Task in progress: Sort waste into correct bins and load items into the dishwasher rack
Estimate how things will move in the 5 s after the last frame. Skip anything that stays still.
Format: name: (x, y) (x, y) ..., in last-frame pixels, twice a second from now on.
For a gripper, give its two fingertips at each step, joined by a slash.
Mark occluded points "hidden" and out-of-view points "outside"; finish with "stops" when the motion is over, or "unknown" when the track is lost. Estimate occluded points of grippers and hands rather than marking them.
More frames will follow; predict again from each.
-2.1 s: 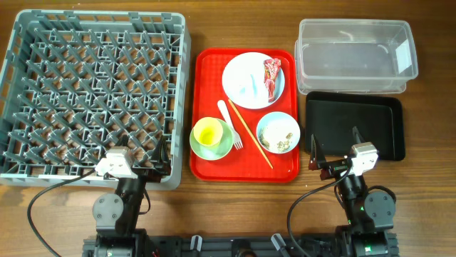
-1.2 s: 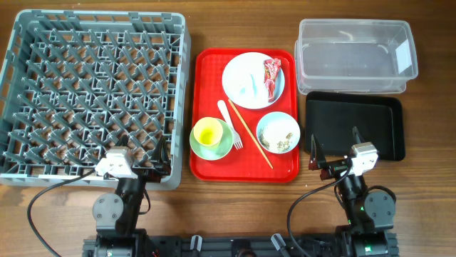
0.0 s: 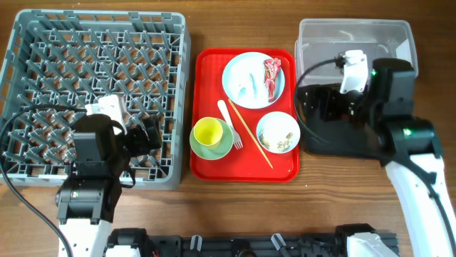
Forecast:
crumpled white napkin: (247, 84) (247, 84) hidden hidden hidden hidden hidden hidden hidden (331, 69) (331, 69)
red wrapper: (271, 77) (271, 77) (271, 77) (271, 77) (271, 77) hidden hidden hidden hidden (353, 59) (353, 59)
robot's right gripper: (298, 91)/(331, 87) (247, 68)/(283, 57) (234, 83)/(256, 82) (272, 55)/(273, 55) (277, 38)/(307, 47) (254, 82)/(277, 86) (263, 89)/(273, 92) (306, 52)/(306, 53) (306, 70)/(338, 84) (249, 130)/(265, 132) (255, 135)/(260, 136)

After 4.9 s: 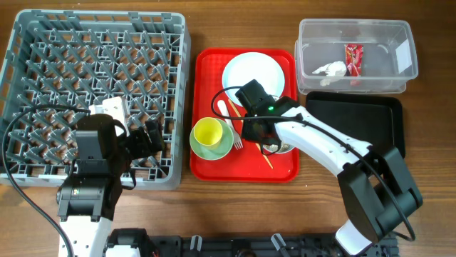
light blue bowl: (278, 133) (287, 132) (323, 106) (335, 113) (326, 106) (284, 89) (263, 70) (244, 81) stops
rice and food scraps: (277, 137) (287, 136) (328, 110) (340, 136) stops
yellow cup: (208, 133) (208, 133) (208, 133) (208, 133) (208, 133) (208, 133) (208, 133) (208, 133) (208, 133) (244, 79) (231, 84)
robot's left gripper: (122, 130)/(158, 123) (122, 130)/(158, 123) (122, 130)/(158, 123) (122, 130)/(158, 123) (122, 130)/(158, 123) (122, 130)/(158, 123) (122, 130)/(158, 123) (122, 130)/(158, 123) (122, 130)/(158, 123) (158, 96)/(187, 99) (208, 84)/(212, 112)
robot's right gripper: (253, 134)/(260, 135) (258, 125)/(259, 125) (313, 93)/(314, 93) (346, 99)/(346, 100) (335, 95)/(335, 95) (271, 87)/(271, 87) (241, 84)/(241, 84) (228, 102)/(241, 99) (220, 134)/(222, 134) (258, 83)/(258, 83) (231, 94)/(231, 94)

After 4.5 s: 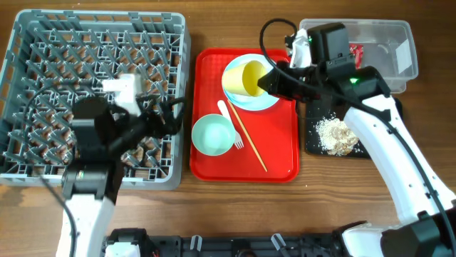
yellow cup: (244, 79) (231, 84) (218, 89) (201, 95) (171, 109) (140, 122) (114, 131) hidden (113, 129) stops
green bowl: (213, 135) (213, 135) (213, 135) (213, 135) (213, 135) (213, 135) (213, 135) (213, 135) (209, 129) (199, 113) (146, 70)
robot's left gripper: (158, 96)/(187, 99) (208, 84)/(212, 112) (214, 89)/(216, 110) (191, 93)/(196, 99) (102, 113)/(118, 102) (101, 137)/(118, 126) (95, 136)/(127, 117) (195, 108)/(226, 111) (231, 143)/(234, 144) (220, 113)/(220, 113) (149, 63)/(149, 63)
robot's right gripper: (258, 83)/(258, 83) (231, 94)/(231, 94) (228, 99)/(228, 99) (243, 96)/(247, 98) (322, 105)/(329, 108) (330, 105)/(337, 108) (319, 103)/(349, 114) (335, 101)/(370, 119) (335, 103)/(370, 121) stops

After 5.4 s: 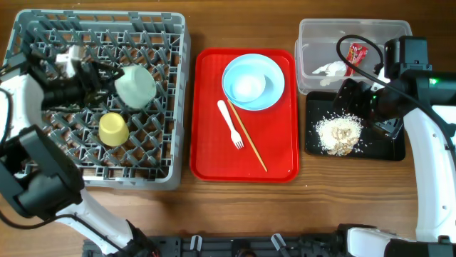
green bowl: (135, 87) (130, 95) stops
white plastic fork: (230, 125) (230, 125) (230, 125) (225, 126) (219, 126) (224, 134) (228, 139) (228, 139) (229, 139) (222, 133) (221, 131)
robot's left gripper: (120, 86)/(126, 74) (119, 85)/(142, 68) (207, 114)/(241, 109) (210, 132)/(232, 128) (217, 133)/(222, 132) (213, 118)/(213, 118) (208, 116)/(228, 115) (219, 155)/(239, 156) (226, 155)/(233, 155) (198, 117)/(211, 115) (215, 145)/(230, 145)

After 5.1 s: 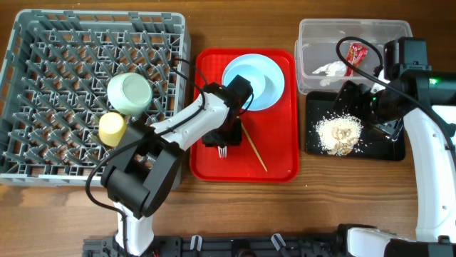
white plastic fork: (221, 131) (221, 131) (221, 130) hidden hidden hidden (175, 73) stops
wooden chopstick: (248, 136) (248, 136) (248, 136) (248, 136) (248, 136) (248, 136) (240, 138) (228, 132) (200, 115) (165, 96) (167, 84)
robot's left gripper: (216, 145)/(231, 145) (221, 146)/(225, 146) (222, 146)/(224, 146) (210, 120)/(210, 120) (166, 94)/(166, 94) (197, 99)/(220, 101) (240, 138)/(261, 135) (233, 144)/(233, 144) (180, 93)/(180, 93) (154, 89)/(177, 92) (253, 84)/(274, 95)

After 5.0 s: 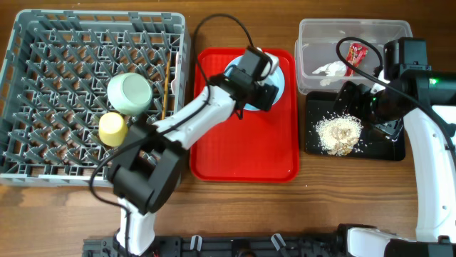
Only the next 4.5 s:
light blue bowl: (245, 83) (239, 87) (169, 50) (145, 50) (138, 55) stops
light blue plate: (254, 82) (247, 88) (245, 88) (245, 89) (245, 89) (245, 89) (237, 93) (215, 93) (198, 83) (181, 73)
robot's left gripper: (253, 84)/(274, 95) (256, 97)/(256, 97) (173, 40)/(173, 40) (150, 43)/(150, 43) (89, 57)/(84, 40) (218, 77)/(252, 80) (252, 110)/(259, 113) (261, 93)/(261, 93) (179, 42)/(179, 42) (151, 64)/(174, 51)
robot's right gripper: (335, 108)/(371, 127) (335, 109)/(371, 127) (335, 109)/(371, 127) (335, 109)/(371, 128) (335, 110)/(371, 129) (335, 109)/(370, 131) (335, 110)/(370, 131) (335, 110)/(370, 131) (335, 110)/(370, 131) (323, 104)/(358, 118)

